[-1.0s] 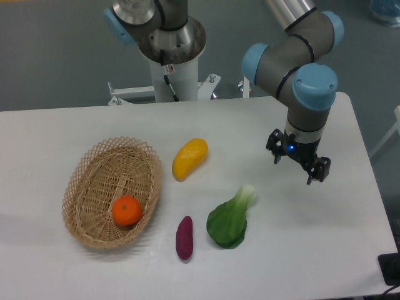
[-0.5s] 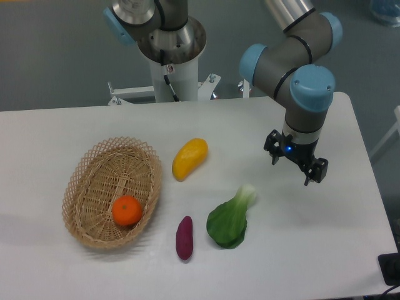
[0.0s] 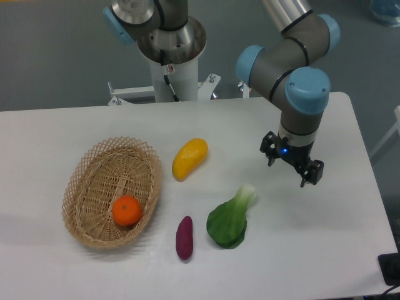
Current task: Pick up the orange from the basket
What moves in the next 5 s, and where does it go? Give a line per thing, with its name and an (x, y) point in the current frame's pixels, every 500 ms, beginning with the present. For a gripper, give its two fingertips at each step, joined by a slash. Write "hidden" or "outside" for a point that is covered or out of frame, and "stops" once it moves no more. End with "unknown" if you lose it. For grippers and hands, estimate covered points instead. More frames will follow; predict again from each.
orange: (127, 211) (127, 211) (127, 211) (127, 211) (127, 211) (127, 211) (127, 211) (127, 211) (125, 211) (134, 210) (168, 208)
gripper: (304, 184)/(274, 165) (282, 193)/(251, 174) (247, 198)/(215, 183) (212, 204)/(178, 189) (173, 205)/(137, 197) (147, 209)/(112, 204) (143, 212)/(109, 207) (144, 213)/(111, 208) (134, 213)/(117, 210) (140, 211)/(121, 209) (174, 212)/(154, 209)

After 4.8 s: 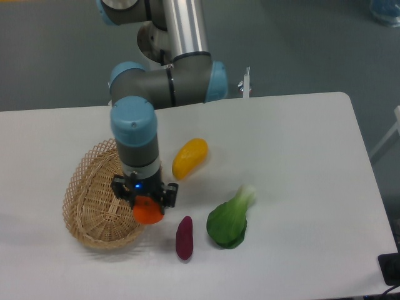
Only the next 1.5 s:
orange: (148, 209) (193, 206) (234, 190) (258, 188)
gripper: (157, 211)/(138, 208) (205, 209)/(184, 206) (246, 189)/(228, 182) (271, 193)/(253, 183)

